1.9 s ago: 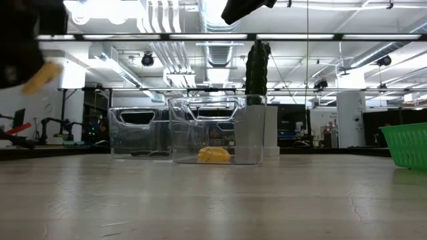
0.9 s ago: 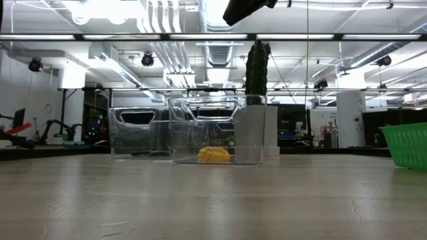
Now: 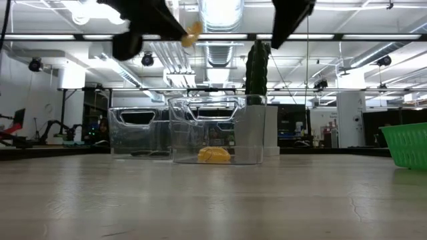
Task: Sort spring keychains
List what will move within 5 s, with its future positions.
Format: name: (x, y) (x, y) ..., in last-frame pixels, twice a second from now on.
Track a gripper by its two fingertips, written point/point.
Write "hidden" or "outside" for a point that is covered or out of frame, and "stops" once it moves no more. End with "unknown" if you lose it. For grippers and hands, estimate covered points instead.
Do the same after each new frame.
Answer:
yellow spring keychain: (191, 35) (214, 85) (230, 123) (225, 137) (224, 140) (225, 140) (223, 141) (221, 145) (220, 149) stops
robot's left gripper: (184, 35)/(184, 35) (207, 82)/(207, 82) (222, 117)/(222, 117) (217, 134)/(218, 134) (216, 134)/(217, 134) (216, 134)/(217, 134) (215, 134)/(217, 134) (217, 134)/(220, 133) (220, 123)/(226, 118) (214, 64)/(220, 58) (198, 44)/(203, 37)
robot's right gripper: (272, 47)/(273, 48) (299, 26)/(300, 27) outside outside outside/(329, 6) outside/(329, 6) outside/(329, 6) outside/(330, 5) (363, 12)/(358, 21) outside outside

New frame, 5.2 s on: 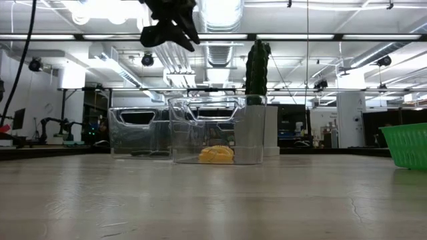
robot's left gripper: (192, 48)/(197, 42) (188, 50)/(193, 45) (187, 51)/(192, 46) (187, 51)/(192, 46) (187, 51)/(192, 46) (187, 51)/(192, 46) (182, 54)/(186, 49) (181, 55)/(185, 50) (170, 73)/(173, 69) (187, 59)/(189, 53) (208, 14)/(208, 4)

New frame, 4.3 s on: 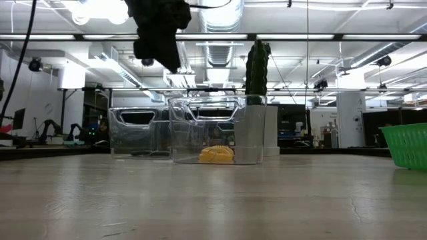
robot's left gripper: (174, 70)/(177, 66) (204, 31)/(205, 22) outside outside outside outside outside outside outside outside outside

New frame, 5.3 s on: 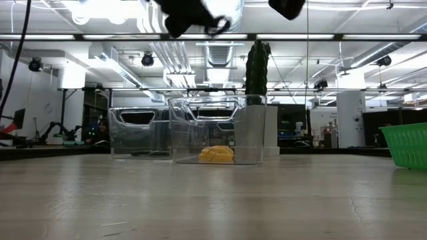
black spring keychain: (218, 26) (197, 59) (175, 92) (154, 125) (156, 134) (158, 142) (159, 148) (159, 153) stops
robot's left gripper: (216, 19)/(216, 19) (172, 76)/(172, 76) (156, 105)/(156, 105) (152, 119)/(153, 119) (161, 115)/(163, 115) (161, 115)/(163, 115) (152, 123)/(158, 121) (168, 76)/(174, 70) (148, 12)/(149, 1) outside outside
robot's right gripper: outside outside/(291, 3) outside outside outside outside outside outside outside outside outside

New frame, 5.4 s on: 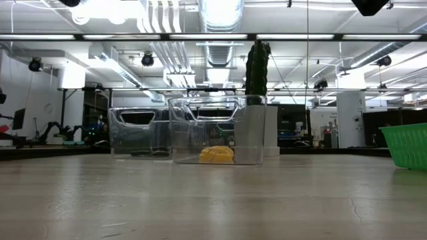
robot's left gripper: outside outside (85, 2)/outside (97, 34)/(84, 19) (98, 55)/(86, 43) (99, 55)/(86, 44) (100, 57)/(88, 46) (101, 57)/(89, 48) (111, 69)/(105, 63) stops
robot's right gripper: outside outside outside outside outside outside (383, 3)/(365, 14) (383, 9)/(365, 19) (367, 28)/(353, 36) (362, 32)/(350, 39) (362, 31)/(350, 38)

